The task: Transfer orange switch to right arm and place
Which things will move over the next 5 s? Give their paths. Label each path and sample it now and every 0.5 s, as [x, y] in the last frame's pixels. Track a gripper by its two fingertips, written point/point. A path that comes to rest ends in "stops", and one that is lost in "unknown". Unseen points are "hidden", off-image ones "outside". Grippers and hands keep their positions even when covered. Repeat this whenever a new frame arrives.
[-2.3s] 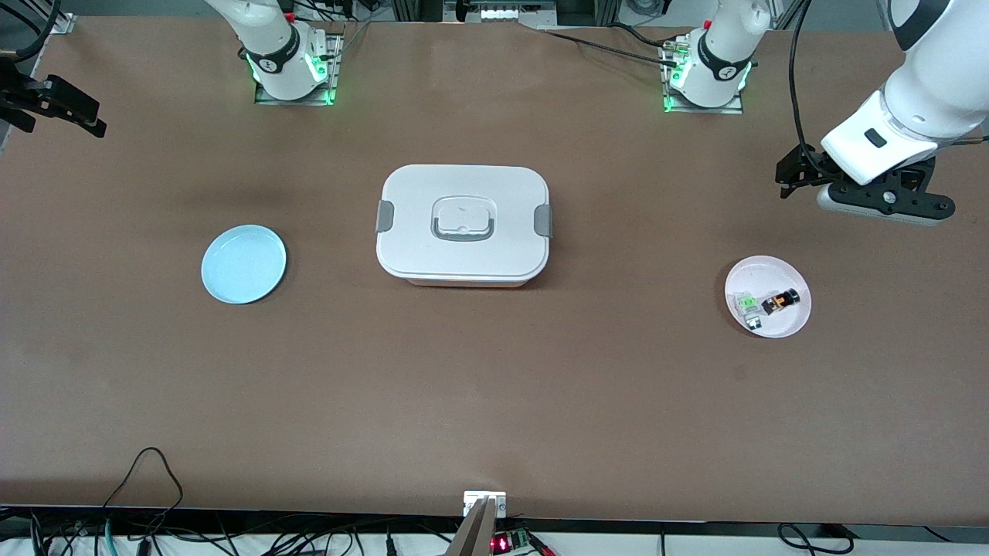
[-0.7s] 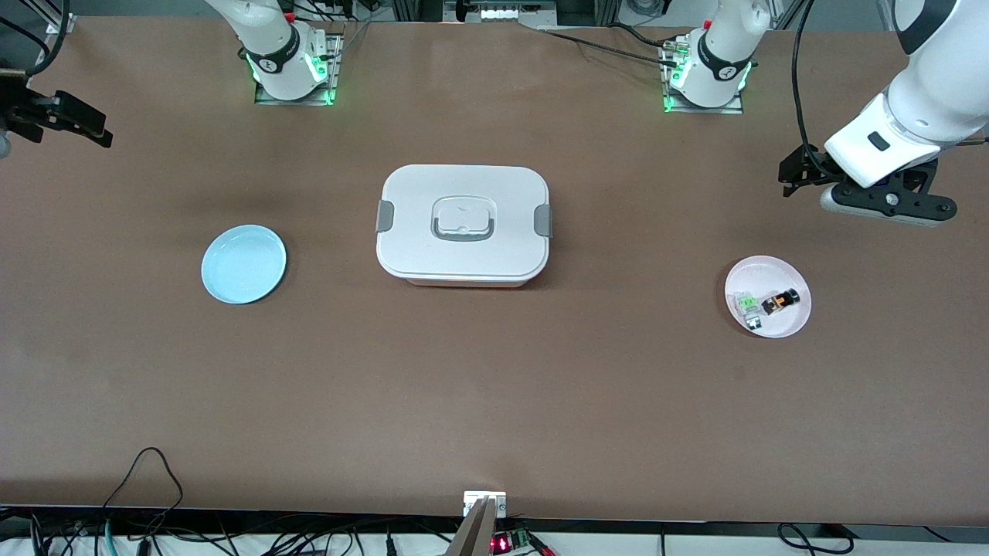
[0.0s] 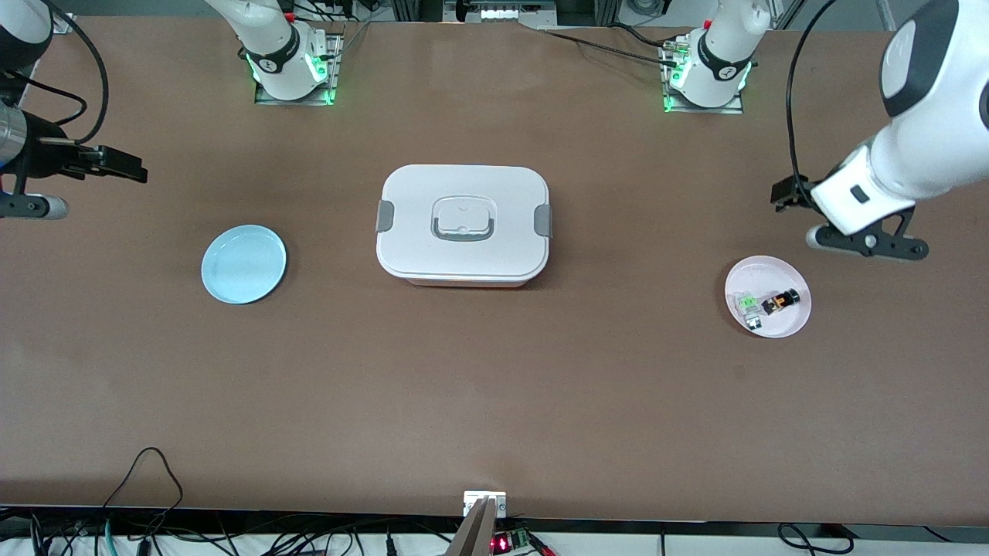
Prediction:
orange and black switch: [782, 300] [782, 300] [782, 300] [782, 300] [782, 300] [782, 300] [782, 300] [782, 300] [791, 300] [801, 301] [805, 299]
robot's left gripper: [780, 208]/[839, 217] [789, 247]/[846, 252] [776, 281]/[827, 270] [778, 306]/[822, 293] [776, 310]/[819, 296] [768, 314]/[807, 301] [766, 313]/[803, 298] [767, 311]/[803, 296] [765, 314]/[792, 303] [779, 316]/[807, 307] [803, 315]/[839, 313]
robot's right gripper: [88, 174]/[144, 177] [96, 178]/[150, 180] [106, 179]/[160, 180] [110, 182]/[164, 182] [113, 183]/[166, 184] [115, 185]/[168, 185] [106, 186]/[160, 187] [95, 186]/[151, 188] [98, 189]/[154, 191] [117, 193]/[168, 193] [136, 193]/[182, 192]

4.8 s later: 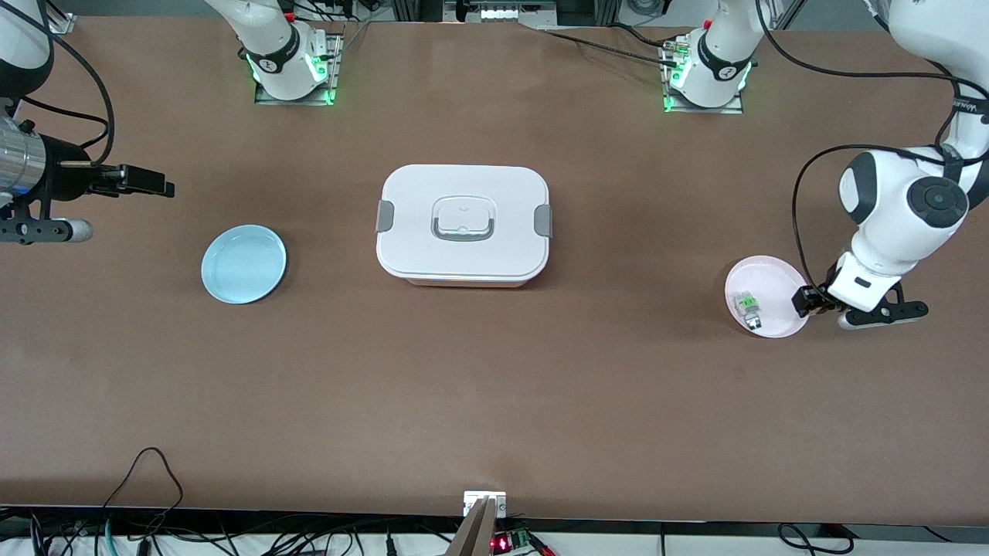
orange and black switch: [807, 301] [802, 297] [759, 283] [659, 252] [573, 239] [487, 247] [430, 246] [408, 232] [400, 226] stops
robot's left gripper: [800, 314]/[834, 309] [795, 309]/[831, 307] [750, 289]/[777, 298] [639, 244]/[658, 267] [544, 223]/[560, 261] [445, 237]/[462, 278] [401, 230]/[417, 273] [387, 218]/[403, 261] [386, 218]/[402, 261] [383, 214]/[399, 258] [380, 211]/[396, 255]
robot's right gripper: [120, 191]/[170, 191] [166, 203]/[198, 202] [219, 222]/[234, 222] [250, 233]/[256, 235] [271, 230]/[268, 236] [295, 229]/[289, 236] [341, 226]/[341, 231] [387, 233]/[390, 238] [407, 230]/[413, 234] [415, 230]/[419, 231] [418, 227]/[420, 227]

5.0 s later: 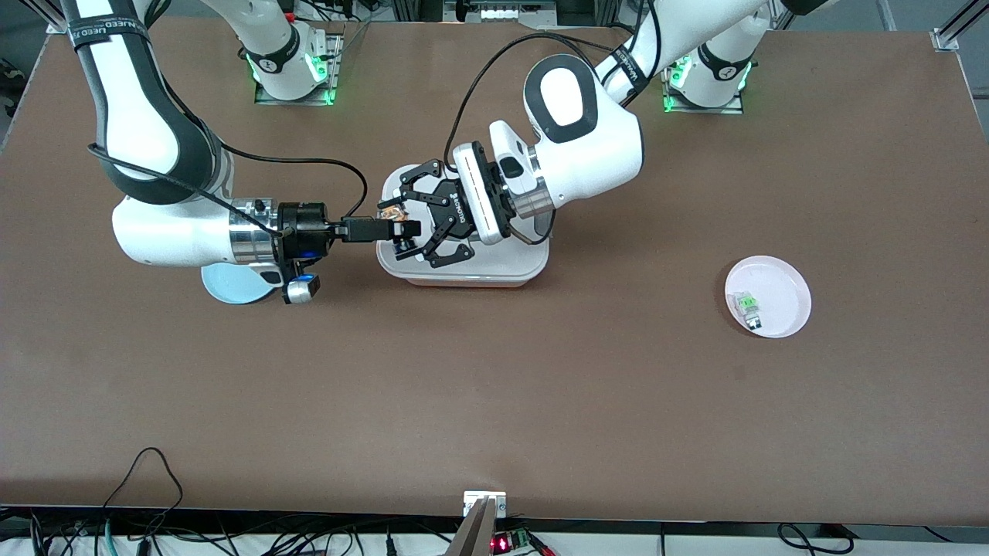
orange and black switch: [394, 221] [391, 218] [383, 212] [375, 206] [358, 204] [325, 209] [286, 212] [236, 233] hidden hidden [241, 261]
robot's left gripper: [380, 210]/[396, 255] [382, 203]/[403, 261] [382, 204]/[403, 263] [407, 222]/[426, 281] [479, 257]/[492, 314] [545, 258]/[550, 314] [618, 233]/[618, 285] [682, 204]/[696, 248] [723, 162]/[767, 196] [781, 199]/[842, 219] [793, 198]/[854, 202]
robot's right gripper: [418, 227]/[420, 227] [417, 225]/[419, 225] [416, 224]/[418, 224] [403, 225]/[405, 225] [390, 215]/[393, 214] [349, 219]/[355, 218] [289, 228]/[300, 225] [237, 243]/[248, 235] [217, 262]/[226, 252] [228, 272]/[235, 262] [237, 275]/[243, 264]

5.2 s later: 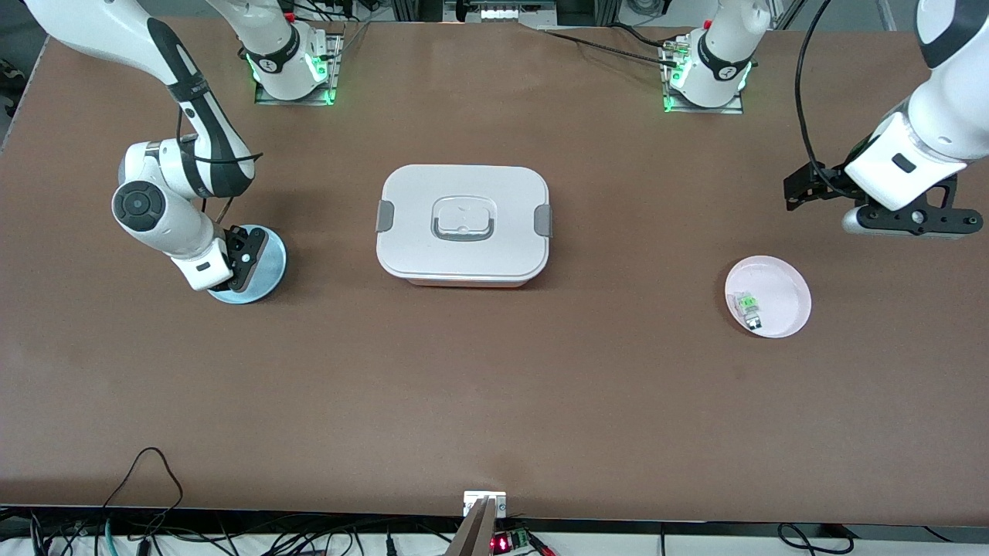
robot's right gripper: [239, 276]/[244, 265] [234, 282]/[238, 270] [246, 281]/[249, 268] [235, 290]/[246, 254] [235, 282]/[251, 242] [204, 273]/[235, 232] [201, 245]/[251, 224] [124, 224]/[184, 223] [76, 221]/[137, 227] [65, 218]/[126, 223] [41, 178]/[106, 183]

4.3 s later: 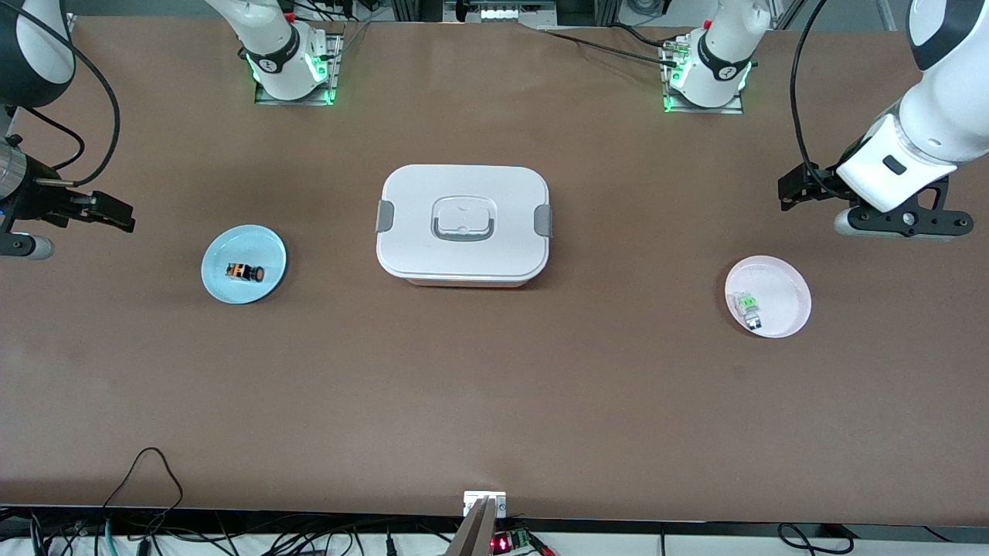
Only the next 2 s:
robot's right gripper: [69, 221]/[129, 226] [46, 198]/[110, 203] [48, 172]/[111, 177] [46, 164]/[107, 170] [47, 164]/[108, 170]

